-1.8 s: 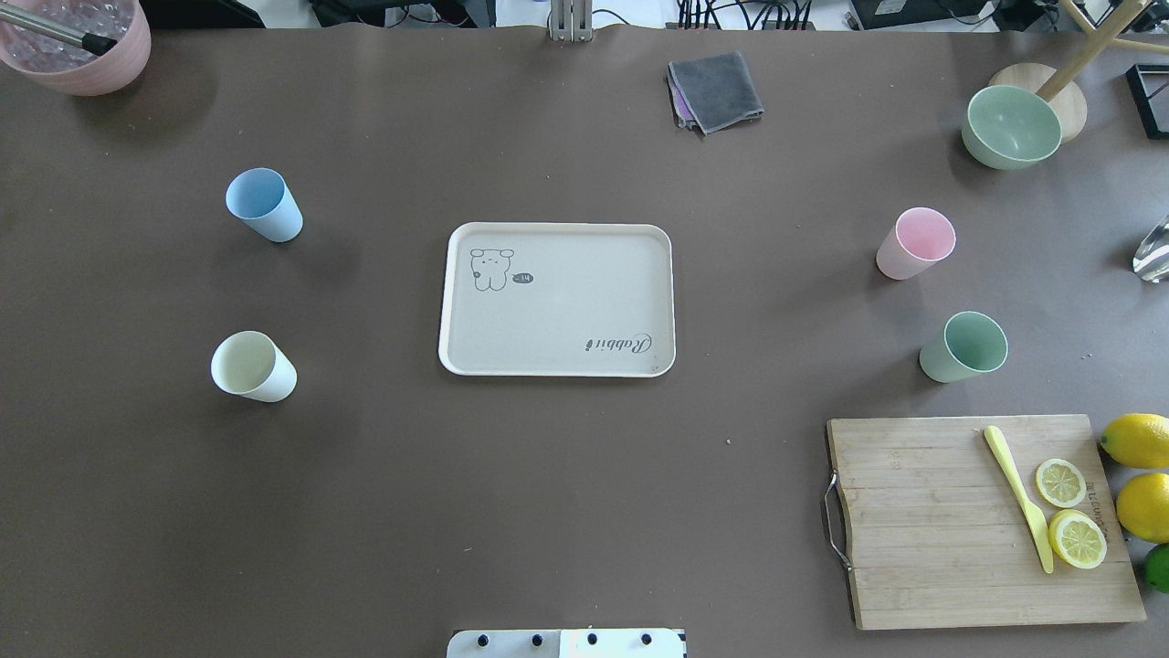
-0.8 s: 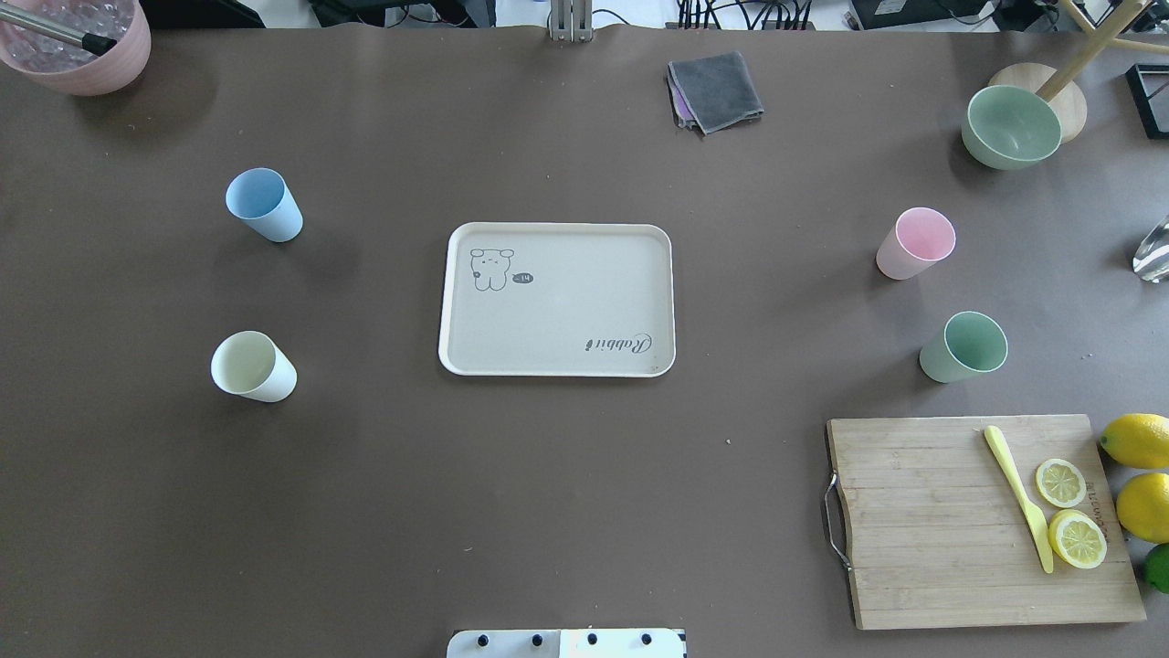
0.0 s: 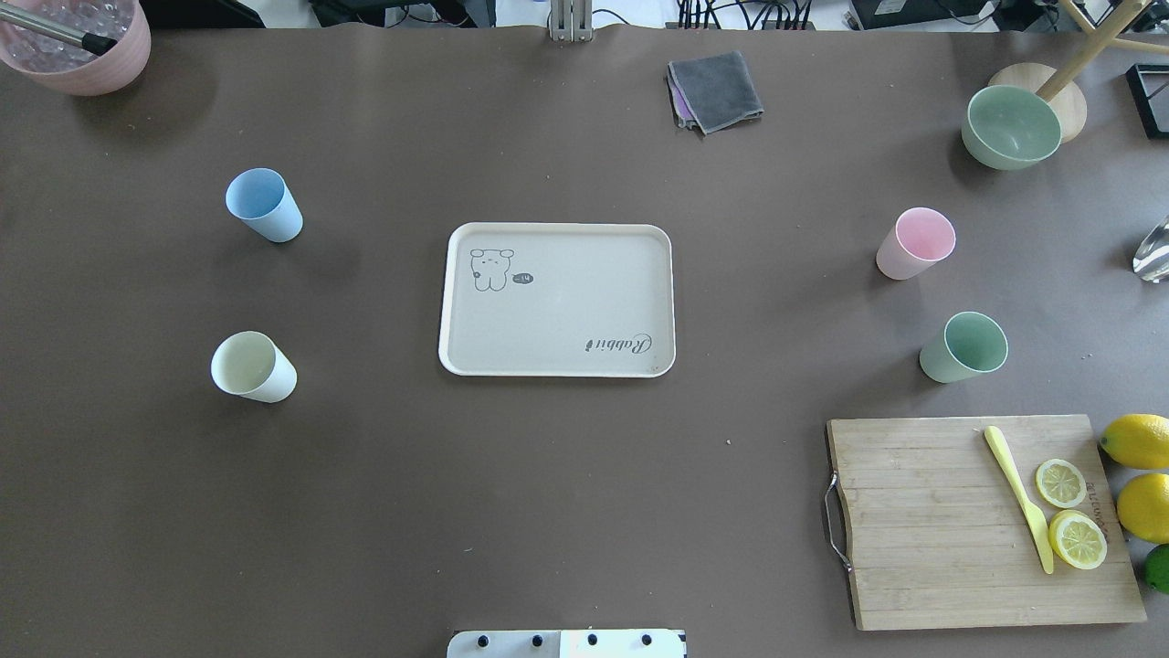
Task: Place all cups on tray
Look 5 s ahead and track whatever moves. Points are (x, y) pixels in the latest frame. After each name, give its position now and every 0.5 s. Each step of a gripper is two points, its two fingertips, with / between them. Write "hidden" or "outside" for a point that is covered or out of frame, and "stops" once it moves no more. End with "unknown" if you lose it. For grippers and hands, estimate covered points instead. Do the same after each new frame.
blue cup: (265, 203) (265, 203) (265, 203) (265, 203) (267, 201) (278, 191) (319, 186) (431, 205) (483, 239) stops
robot's left gripper: outside (62, 93)/(129, 97) (160, 130)/(221, 136) (183, 160)/(242, 167) (209, 184)/(253, 189) (240, 193)/(252, 195) (278, 168)/(280, 168) (407, 202)/(409, 202) (456, 236)/(458, 236) (450, 235)/(451, 235) (429, 214)/(464, 214)
robot's right gripper: outside (1030, 122)/(1106, 125) (1009, 129)/(1083, 132) (1009, 131)/(1083, 134) (1009, 133)/(1084, 136) (1010, 133)/(1084, 136) (1010, 134)/(1085, 137) (1014, 141)/(1089, 145) (1020, 149)/(1094, 153) (1026, 160)/(1100, 164) (1033, 180)/(1107, 185)

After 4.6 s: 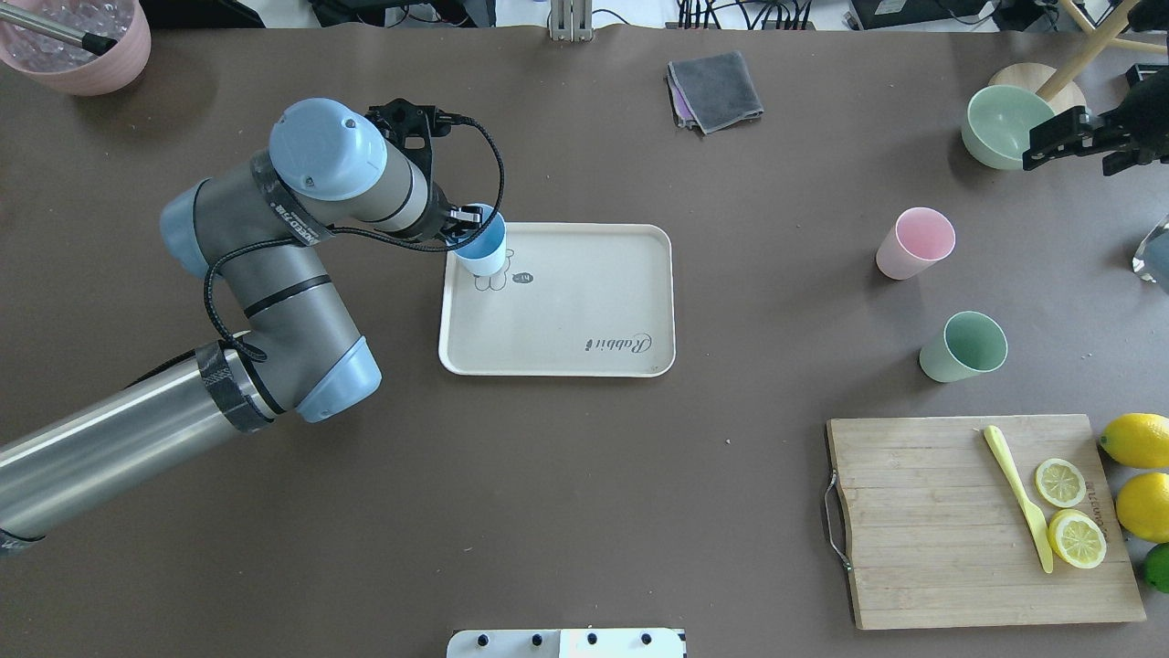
green cup: (964, 345) (964, 345) (964, 345) (964, 345) (958, 342) (928, 323) (861, 308) (712, 301) (617, 300) stops
robot's left gripper: (450, 235)/(452, 235) (410, 197)/(460, 199) (277, 120)/(350, 134) (256, 114)/(328, 129) (258, 119)/(330, 134) (258, 121)/(330, 137) (256, 124)/(328, 139) (256, 126)/(328, 141) (257, 130)/(329, 145) (259, 131)/(330, 145) (243, 149)/(315, 162)
robot's right gripper: (1028, 163)/(1102, 167) (1036, 192)/(1111, 197) (1026, 280)/(1101, 284) (988, 331)/(1060, 329) (975, 341)/(1029, 339) (976, 338)/(982, 338) (879, 296)/(881, 296) (709, 292)/(711, 293) (638, 294)/(640, 295) (620, 287)/(651, 294) (663, 215)/(734, 229)

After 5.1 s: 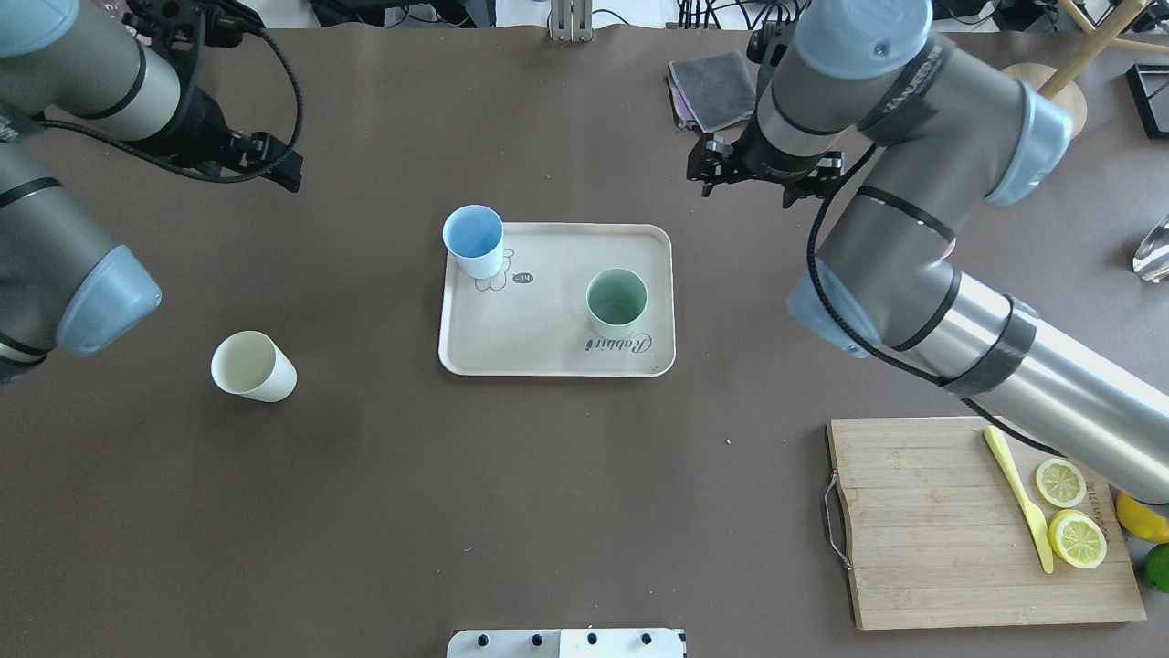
cream cup: (254, 366) (254, 366) (254, 366) (258, 362) (271, 350) (378, 319) (488, 315) (498, 318) stops
robot's left gripper: (221, 173)/(293, 185) (156, 282)/(223, 295) (183, 343)/(247, 352) (205, 347)/(244, 353) (248, 344)/(251, 345) (352, 310)/(356, 311) (462, 310)/(465, 310) (470, 310)/(480, 310) (407, 268)/(474, 266) (206, 179)/(280, 190) (127, 163)/(200, 182)
robot's right gripper: (708, 192)/(781, 202) (884, 171)/(961, 169) (917, 173)/(994, 168) (919, 173)/(996, 168) (920, 174)/(997, 170) (923, 177)/(1000, 173) (926, 180)/(1003, 176) (926, 180)/(1004, 176) (929, 184)/(1007, 180) (936, 200)/(1010, 196) (926, 219)/(991, 215)

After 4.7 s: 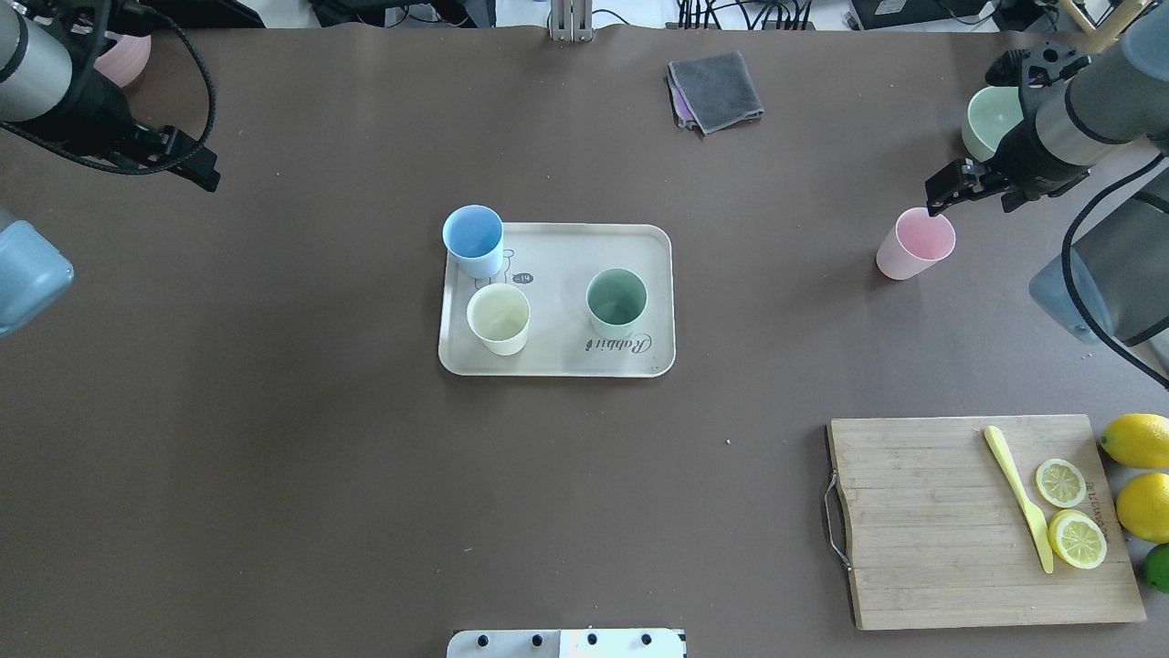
pink cup: (915, 243) (915, 243) (901, 239) (861, 231) (749, 228) (653, 243) (635, 249) stops
robot's left gripper: (142, 166)/(215, 183) (127, 164)/(200, 183) (130, 165)/(204, 185) (134, 165)/(208, 182) (139, 167)/(213, 183) (149, 174)/(223, 189) (155, 177)/(227, 192) (159, 181)/(231, 196) (114, 162)/(189, 179) outside outside
robot's right gripper: (932, 209)/(1001, 205) (919, 228)/(980, 224) (919, 246)/(932, 245) (895, 229)/(897, 228) (765, 236)/(767, 236) (671, 250)/(673, 251) (656, 244)/(672, 248) (653, 197)/(716, 211) (839, 128)/(915, 130) (1140, 190)/outside outside

